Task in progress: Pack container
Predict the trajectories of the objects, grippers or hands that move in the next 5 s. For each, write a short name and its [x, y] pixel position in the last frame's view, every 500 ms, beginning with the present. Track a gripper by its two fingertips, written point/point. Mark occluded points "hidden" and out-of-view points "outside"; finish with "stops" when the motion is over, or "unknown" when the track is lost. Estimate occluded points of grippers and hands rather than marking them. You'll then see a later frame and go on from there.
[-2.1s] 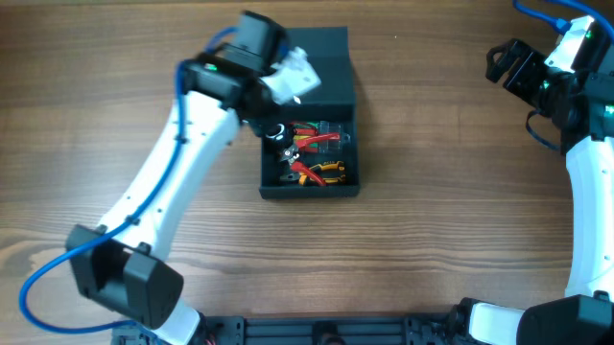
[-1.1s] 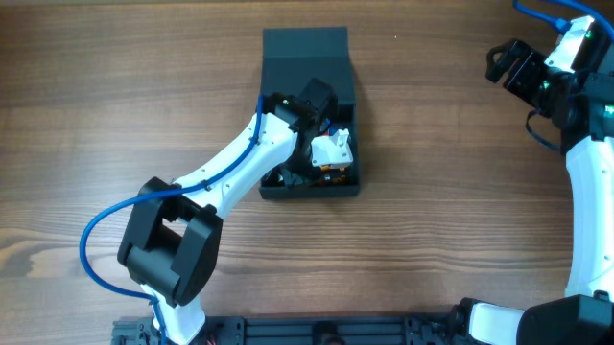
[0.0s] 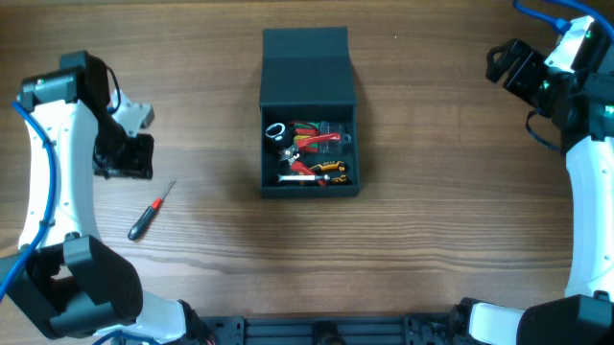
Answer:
robot's left gripper: [130, 169]/[149, 171] [126, 176]/[172, 193] [122, 186]/[172, 202] [128, 201]/[169, 210] [121, 203]/[165, 212] [132, 196]/[176, 200] [139, 191]/[182, 194] [139, 191]/[186, 195] [120, 181]/[169, 186] [119, 186]/[171, 186] [122, 201]/[171, 202]

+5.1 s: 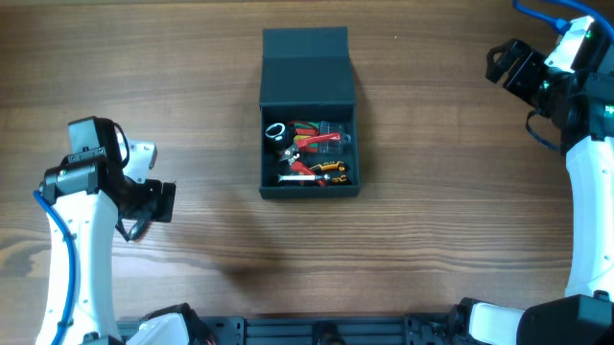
robot's left gripper: [120, 202]/[169, 206] [131, 205]/[178, 190] [158, 213]/[151, 165] [157, 232]/[132, 196] [138, 237]/[112, 202] [142, 240]/[119, 206] [151, 226]/[130, 189] [154, 229]/[143, 210] [156, 233]/[141, 210] [148, 222]/[147, 220] [148, 223]/[148, 221]

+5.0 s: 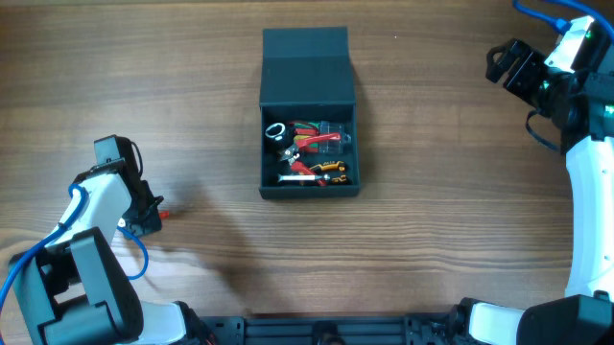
dark box with hinged lid: [309, 113] [309, 113] [309, 113] [309, 113] [309, 113] [309, 113] [309, 113] [309, 113] [308, 111] [305, 105] [302, 100]
black and red screwdriver: [157, 216] [154, 167] [153, 137] hidden hidden hidden [320, 167] [320, 167] [320, 166] stops
robot's left gripper: [148, 223]/[148, 221] [143, 211]/[144, 209] [208, 101]/[210, 102] [302, 153]/[303, 155] [329, 166]/[328, 173] [319, 125]/[342, 166] [247, 68]/[272, 69] [214, 77]/[214, 77] [237, 95]/[237, 95] [260, 94]/[260, 94] [269, 66]/[269, 66]
robot's right gripper: [491, 53]/[531, 78] [491, 53]/[531, 78] [491, 53]/[531, 78] [491, 53]/[531, 78] [491, 53]/[531, 78] [491, 53]/[531, 78] [498, 52]/[523, 67] [421, 73]/[421, 73] [367, 96]/[367, 97] [351, 92]/[351, 92] [345, 69]/[345, 69]

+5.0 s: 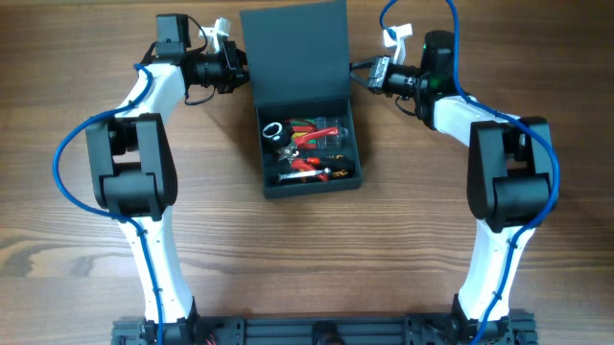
dark box with hinged lid: [302, 100] [306, 126] [309, 148] [309, 148] [309, 148] [309, 148] [309, 148] [309, 148] [307, 136] [306, 124] [305, 118]
robot's left gripper: [269, 66]/[269, 66] [274, 61]/[274, 61] [279, 107]/[279, 107] [158, 113]/[205, 97] [113, 129]/[167, 102] [188, 149]/[189, 149] [271, 214]/[271, 214] [286, 202]/[286, 202] [292, 187]/[292, 187] [272, 168]/[272, 168] [268, 168]/[268, 168]
robot's right gripper: [345, 69]/[345, 69] [349, 50]/[349, 50] [416, 62]/[416, 62] [454, 93]/[459, 94] [452, 90]/[490, 92] [432, 129]/[432, 129] [365, 159]/[365, 159] [338, 183]/[338, 183] [334, 186]/[334, 186] [332, 167]/[333, 167] [344, 165]/[344, 165]

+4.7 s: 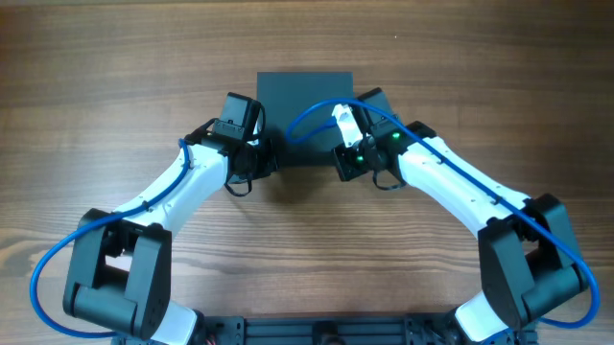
robot's left gripper: [269, 166]/[269, 166] [255, 142]/[255, 142] [103, 88]/[110, 83] [75, 111]/[126, 76] stops
robot's right gripper: [338, 162]/[338, 162] [350, 160]/[351, 160] [500, 53]/[501, 53] [496, 66]/[496, 66] [484, 68]/[506, 70] [466, 67]/[520, 76] stops

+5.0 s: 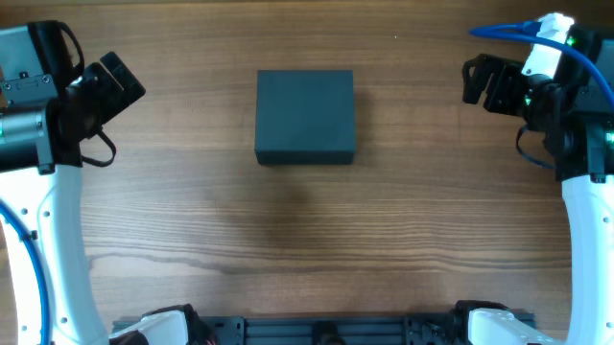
robot's left gripper: [76, 112]/[126, 77] [76, 112]/[126, 77] [76, 112]/[126, 77] [76, 112]/[126, 77] [76, 113]/[126, 78] [76, 113]/[126, 78] [76, 113]/[126, 78] [76, 113]/[126, 78] [76, 113]/[126, 78] [63, 110]/[115, 73] [124, 186]/[158, 163]
robot's right gripper: [466, 67]/[520, 76] [466, 67]/[520, 76] [466, 67]/[520, 76] [470, 67]/[525, 77] [476, 90]/[532, 95] [481, 153]/[536, 159] [465, 168]/[511, 175] [460, 171]/[506, 178] stops

